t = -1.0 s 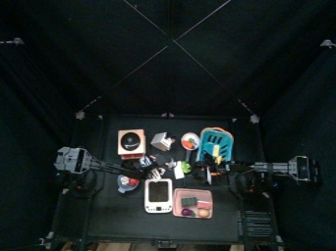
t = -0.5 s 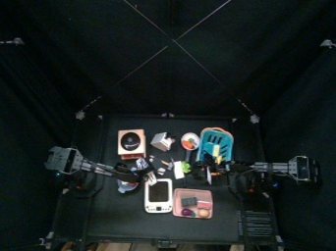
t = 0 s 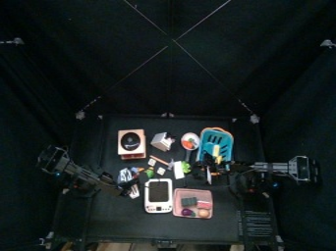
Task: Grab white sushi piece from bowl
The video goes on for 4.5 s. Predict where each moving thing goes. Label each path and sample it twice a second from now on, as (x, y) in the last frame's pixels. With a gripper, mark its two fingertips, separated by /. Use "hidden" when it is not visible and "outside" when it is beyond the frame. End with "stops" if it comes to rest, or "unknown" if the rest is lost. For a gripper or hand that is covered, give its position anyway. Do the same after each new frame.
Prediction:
robot's left gripper: (137, 175)/(141, 185) (128, 175)/(132, 186) (126, 177)/(129, 188) (125, 177)/(129, 187) (126, 176)/(129, 187) (125, 176)/(129, 185) (126, 176)/(129, 185) (126, 180)/(130, 190) (126, 179)/(131, 188) (127, 178)/(130, 186)

